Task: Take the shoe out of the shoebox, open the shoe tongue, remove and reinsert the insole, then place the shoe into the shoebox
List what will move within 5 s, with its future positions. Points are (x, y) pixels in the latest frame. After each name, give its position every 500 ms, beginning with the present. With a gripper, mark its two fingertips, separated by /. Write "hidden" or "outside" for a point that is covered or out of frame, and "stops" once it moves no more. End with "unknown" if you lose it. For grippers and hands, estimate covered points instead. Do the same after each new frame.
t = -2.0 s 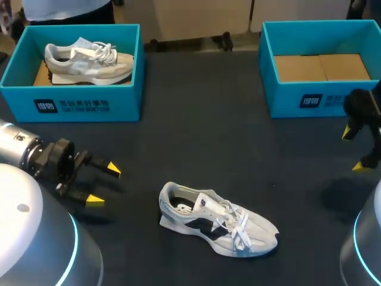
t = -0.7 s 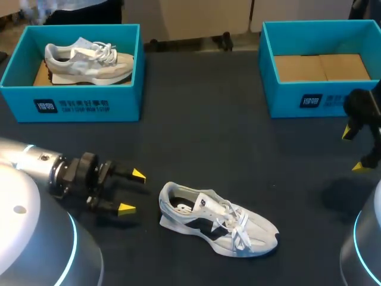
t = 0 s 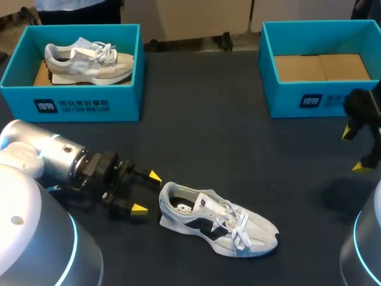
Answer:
white sneaker with black logo: (218, 221) (218, 221) (218, 221) (218, 221) (218, 221) (218, 219) (214, 208) (208, 198) (207, 194) (207, 191) (210, 189)
black insole with white logo: (218, 224) (218, 224) (218, 224) (218, 224) (218, 224) (218, 222) (215, 212) (209, 202) (208, 197) (209, 195) (211, 192)
robot's left gripper: (159, 184)/(147, 210) (171, 188)/(158, 213) (178, 191)/(163, 216) (183, 194)/(168, 219) (190, 198)/(175, 223) (194, 202)/(181, 225) (188, 193)/(180, 217) (179, 186)/(175, 209) (180, 184)/(175, 207) (179, 181)/(176, 204) (182, 179)/(180, 202)

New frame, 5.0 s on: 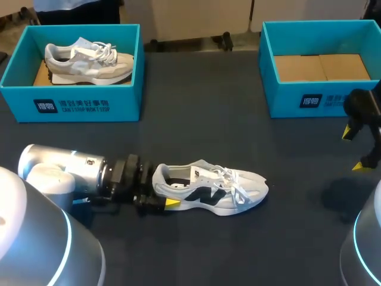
robot's right gripper: (356, 170)/(347, 141) (356, 170)/(347, 141) (318, 159)/(325, 134) (305, 159)/(320, 137) (271, 160)/(297, 142) (236, 158)/(264, 139) (213, 167)/(247, 154) (208, 169)/(242, 158) (193, 172)/(225, 161) (190, 173)/(220, 162) (194, 180)/(225, 172)

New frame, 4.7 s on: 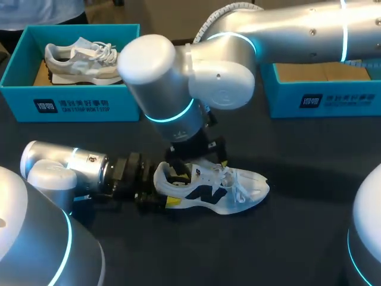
robot's right gripper: (190, 176)/(221, 166) (198, 179)/(229, 171) (204, 175)/(236, 169) (213, 176)/(229, 174) (224, 175)/(225, 174) (248, 174)/(249, 173) (262, 183)/(264, 183) (274, 178)/(296, 173) (266, 159)/(280, 148) (236, 156)/(236, 156) (217, 159)/(217, 159)

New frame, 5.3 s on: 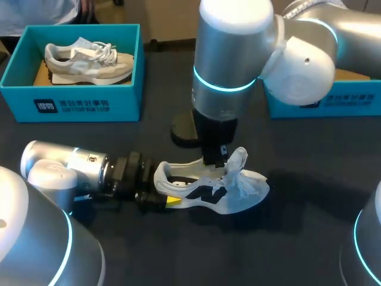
robot's right gripper: (208, 166)/(208, 166) (195, 168)/(195, 168) (184, 180)/(184, 180) (198, 176)/(198, 176) (206, 178)/(206, 176) (207, 191)/(206, 178) (208, 198)/(208, 190) (208, 192)/(208, 191) (213, 182)/(213, 182) (208, 177)/(208, 177) (206, 175)/(206, 175)

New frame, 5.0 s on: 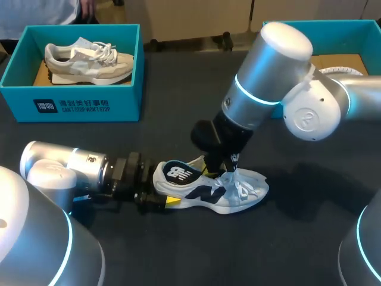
black insole with white logo: (211, 184) (211, 184) (211, 185) (211, 185) (211, 185) (209, 184) (207, 183) (202, 181) (197, 178) (194, 177) (194, 177)
robot's right gripper: (206, 175)/(206, 175) (208, 184)/(205, 171) (202, 186)/(199, 172) (199, 187)/(197, 176) (199, 182)/(199, 182) (204, 181)/(204, 180) (194, 177)/(194, 176) (188, 174)/(188, 173) (180, 173)/(180, 173) (182, 172)/(177, 168) (191, 167)/(186, 163)

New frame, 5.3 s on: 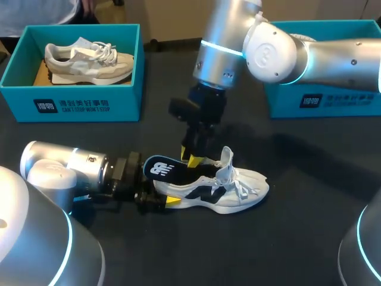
black insole with white logo: (194, 177) (194, 177) (194, 177) (193, 176) (183, 169) (172, 161) (175, 146) (186, 125) (197, 105) (209, 97) (221, 92)
robot's right gripper: (191, 167)/(186, 161) (189, 169)/(185, 163) (187, 173)/(182, 166) (180, 174)/(179, 173) (170, 169)/(170, 168) (165, 161)/(165, 161) (153, 136)/(153, 136) (170, 128)/(170, 127) (189, 95)/(188, 95) (198, 83)/(198, 82) (225, 85)/(225, 84)

